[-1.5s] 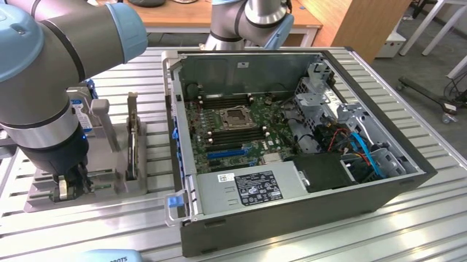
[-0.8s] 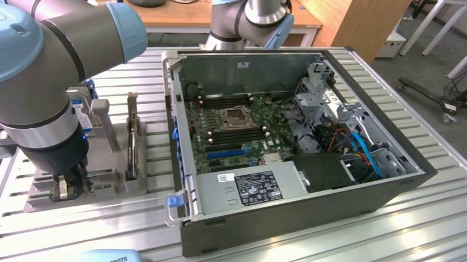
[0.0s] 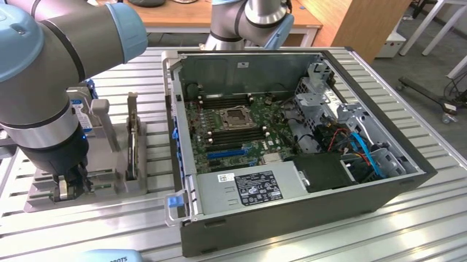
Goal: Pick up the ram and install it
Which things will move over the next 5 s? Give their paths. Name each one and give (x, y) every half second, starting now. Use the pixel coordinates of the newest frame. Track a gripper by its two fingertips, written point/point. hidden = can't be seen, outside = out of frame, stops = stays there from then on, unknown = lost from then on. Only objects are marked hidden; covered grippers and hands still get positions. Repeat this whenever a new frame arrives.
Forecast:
green RAM stick: (71, 191) (70, 191) (70, 190) (69, 189) (68, 188) (67, 186) (65, 184) (63, 182) (61, 180) (59, 178) (57, 175)
gripper: (84, 190)/(84, 191) (84, 189)/(83, 190) (83, 188)/(83, 189) (82, 187)/(82, 187) (81, 185)/(81, 186) (80, 183)/(80, 184) (78, 181)/(78, 182) (77, 179)/(77, 180) (75, 177)/(75, 177) (74, 174)/(74, 175) (72, 171)/(72, 172)

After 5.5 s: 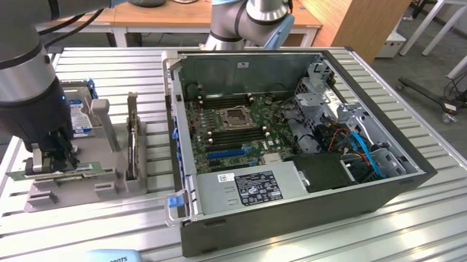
green RAM stick: (55, 172) (52, 168) (49, 164) (47, 161) (43, 155) (39, 149) (36, 142) (33, 135) (31, 131) (29, 130) (28, 127)
gripper: (70, 168)/(70, 169) (67, 164)/(67, 164) (65, 160)/(65, 160) (62, 155)/(62, 156) (59, 151)/(59, 151) (56, 145)/(55, 146) (51, 138)/(51, 139) (46, 130)/(46, 131) (43, 126)/(43, 126) (43, 124)/(42, 125) (41, 122)/(41, 122)

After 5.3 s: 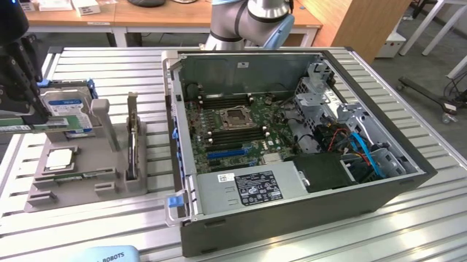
green RAM stick: (27, 125) (25, 121) (23, 118) (23, 116) (21, 115) stops
gripper: (40, 120)/(39, 121) (38, 117)/(37, 117) (35, 112)/(35, 113) (34, 111)/(34, 112) (33, 109)/(33, 110) (33, 109)/(33, 110) stops

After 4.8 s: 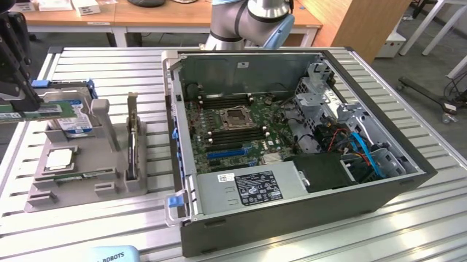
green RAM stick: (20, 112) (19, 111) (18, 110) (16, 107) (18, 107) (21, 107) (23, 106) (34, 106) (44, 105) (53, 104) (65, 103)
gripper: (31, 106)/(31, 107) (31, 106)/(30, 106) (30, 105)/(30, 105) (29, 103)/(29, 104) (27, 100)/(27, 101) (28, 100)/(28, 101) (36, 100)/(36, 100) (47, 99)/(46, 100) (56, 99)/(56, 99) (68, 98)/(67, 99) (82, 97)/(82, 98)

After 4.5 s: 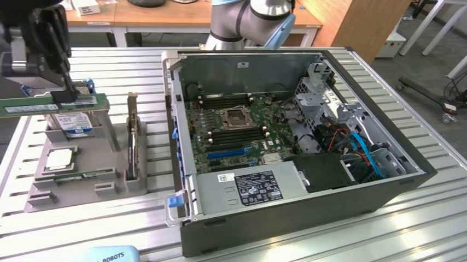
green RAM stick: (53, 104) (65, 103) (76, 103) (88, 102) (99, 101) (112, 100) (124, 100) (136, 99) (150, 98) (164, 97) (175, 97)
gripper: (68, 98)/(67, 99) (82, 97)/(82, 98) (95, 96)/(95, 97) (107, 96)/(107, 96) (118, 95)/(118, 96) (129, 94)/(129, 95) (142, 94)/(142, 94) (156, 93)/(156, 94) (169, 92)/(169, 93) (181, 91)/(181, 92) (192, 91)/(192, 91)

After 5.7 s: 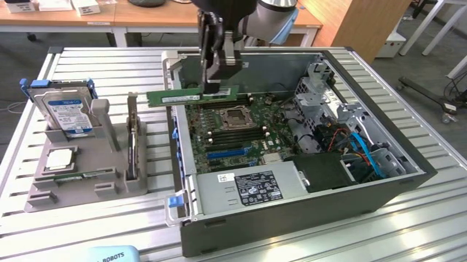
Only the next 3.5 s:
green RAM stick: (193, 95) (202, 95) (211, 94) (217, 94) (224, 93) (230, 93) (236, 93) (240, 93)
gripper: (207, 90)/(207, 90) (218, 89)/(218, 90) (227, 89)/(227, 89) (232, 88)/(233, 89) (238, 88)/(238, 89) (246, 88)/(246, 88) (252, 87)/(252, 88) (255, 87)/(255, 88)

